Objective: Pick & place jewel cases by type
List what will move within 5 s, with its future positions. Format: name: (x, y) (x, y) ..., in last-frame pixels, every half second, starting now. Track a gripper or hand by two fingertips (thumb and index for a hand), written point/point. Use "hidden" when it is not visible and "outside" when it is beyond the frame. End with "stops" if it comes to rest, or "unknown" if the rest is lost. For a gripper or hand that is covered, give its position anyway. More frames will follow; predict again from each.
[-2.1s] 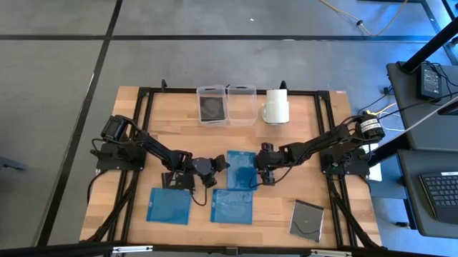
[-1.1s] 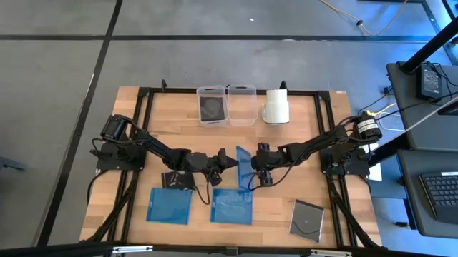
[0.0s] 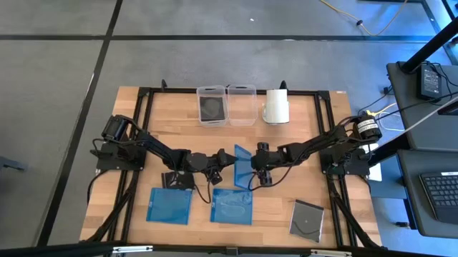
blue translucent disc case: (245, 168) (244, 168) (241, 167) (240, 167) (241, 160) (241, 154) (239, 125) (236, 100) (239, 100) (240, 103) (240, 104)
human hand: outside outside outside outside outside outside outside (183, 254)/(176, 247) (205, 248)/(189, 235) (206, 249)/(191, 236) (204, 250)/(189, 239)
robot's left gripper: (238, 159)/(236, 161) (237, 159)/(235, 161) (234, 159)/(233, 159) (232, 161)/(231, 161) (231, 160)/(230, 160) (231, 148)/(230, 149) (224, 115)/(224, 116) (227, 93)/(227, 94) (230, 96)/(229, 96) (231, 100)/(230, 101) (233, 102)/(231, 104)
robot's right gripper: (252, 172)/(252, 160) (252, 172)/(252, 160) (253, 172)/(252, 160) (254, 171)/(253, 159) (260, 164)/(260, 152) (266, 153)/(269, 141) (270, 153)/(273, 141) (267, 151)/(270, 139) stops

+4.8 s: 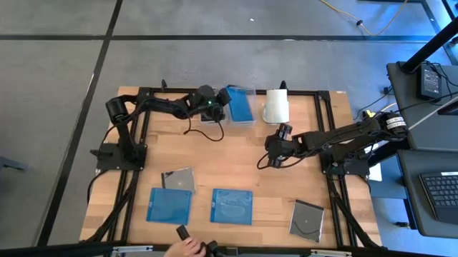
blue translucent disc case: (232, 206) (232, 206) (232, 206) (232, 206) (232, 206) (232, 206) (231, 196) (229, 183) (234, 165) (235, 162) (236, 162)
human hand: (205, 250)/(191, 238) (202, 250)/(187, 240) (199, 250)/(182, 242) outside outside outside outside outside outside outside outside
robot's left gripper: (232, 100)/(230, 102) (233, 102)/(231, 104) (230, 94)/(227, 98) (230, 90)/(231, 98) (225, 117)/(227, 126) (222, 134)/(225, 142) (222, 139)/(225, 147) (220, 139)/(222, 147) (217, 152)/(218, 160) (214, 160)/(214, 167) (216, 161)/(215, 167)
robot's right gripper: (266, 149)/(270, 137) (266, 149)/(270, 137) (266, 149)/(270, 137) (262, 151)/(265, 139) (252, 169)/(250, 156) (244, 201)/(234, 191) (242, 204)/(232, 196) (238, 182)/(234, 171) (240, 167)/(245, 156) (240, 169)/(247, 160) (240, 169)/(247, 160)

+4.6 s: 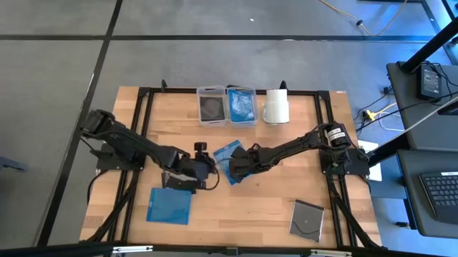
blue translucent disc case: (235, 162) (237, 162) (238, 163) (240, 163) (241, 163) stops
robot's left gripper: (214, 161)/(214, 168) (217, 160)/(216, 166) (217, 159)/(216, 164) (220, 158)/(219, 163) (222, 157)/(220, 163) (225, 161)/(223, 165) (229, 160)/(227, 164) (229, 158)/(228, 163) stops
robot's right gripper: (240, 168)/(247, 159) (240, 168)/(246, 159) (249, 162)/(255, 151) (260, 161)/(266, 151) (253, 155)/(260, 149) (253, 159)/(259, 154) (251, 160)/(257, 156) stops

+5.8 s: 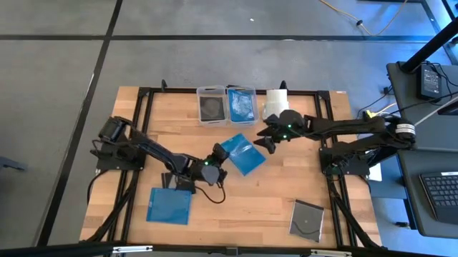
blue translucent disc case: (243, 154) (240, 130) (239, 110) (241, 104) stops
human hand: outside outside (182, 252)/(170, 248) (198, 247)/(181, 235) (202, 241)/(184, 228) (201, 238)/(185, 225) (200, 239)/(182, 227) (196, 237)/(179, 227) (189, 239)/(172, 230) outside outside
robot's left gripper: (230, 153)/(229, 154) (226, 124)/(226, 125) (226, 102)/(225, 103) (228, 94)/(227, 95) (229, 93)/(228, 94) (229, 94)/(228, 95) (229, 95)/(228, 96) (228, 89)/(225, 92) (222, 85)/(220, 88) (219, 88)/(217, 92) (221, 117)/(220, 123)
robot's right gripper: (253, 143)/(257, 135) (259, 139)/(264, 131) (270, 123)/(278, 115) (270, 125)/(277, 117) (270, 123)/(278, 116) (272, 121)/(280, 113) (272, 121)/(281, 114) stops

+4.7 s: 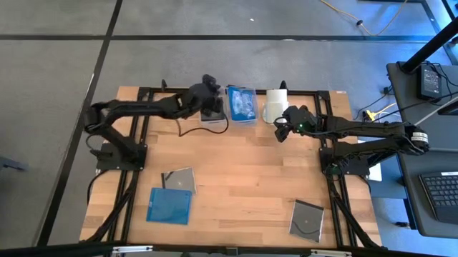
grey CD jewel case: (306, 221) (306, 221) (306, 221) (306, 221) (306, 221) (306, 221) (305, 219) (303, 216) (297, 211) (281, 196) (271, 186)
robot's left gripper: (220, 86)/(220, 91) (220, 146)/(219, 152) (217, 157)/(216, 163) (215, 163)/(213, 169) (216, 151)/(216, 157) stops
robot's right gripper: (274, 123)/(282, 116) (272, 128)/(279, 119) (281, 159)/(288, 149) (312, 195)/(312, 182) (298, 203)/(296, 189) (299, 200)/(298, 187) (301, 204)/(299, 191) (299, 204)/(297, 191) (288, 195)/(286, 183) (268, 181)/(265, 169) (257, 164)/(255, 152)

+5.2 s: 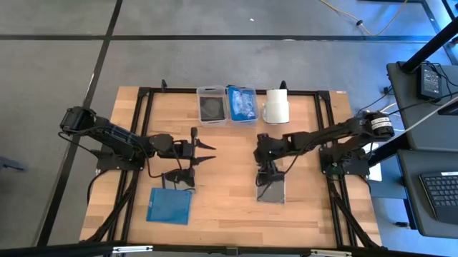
grey CD jewel case: (271, 186) (271, 186) (271, 186) (271, 187) (269, 188) (265, 190) (261, 190) (259, 184) (258, 178) stops
robot's left gripper: (216, 150)/(216, 156) (216, 154)/(216, 160) (227, 159)/(227, 165) (243, 173)/(242, 178) (254, 182)/(252, 187) (250, 177)/(248, 182) (246, 182)/(243, 186) (240, 179)/(238, 184) (237, 176)/(236, 181) stops
robot's right gripper: (257, 165)/(254, 153) (290, 172)/(284, 161) (289, 179)/(283, 168) (285, 178)/(281, 167) (283, 179)/(280, 167) (275, 180)/(271, 168) (269, 178)/(266, 166) (271, 165)/(271, 153) (278, 173)/(278, 161) (277, 177)/(276, 165) (275, 182)/(274, 170)

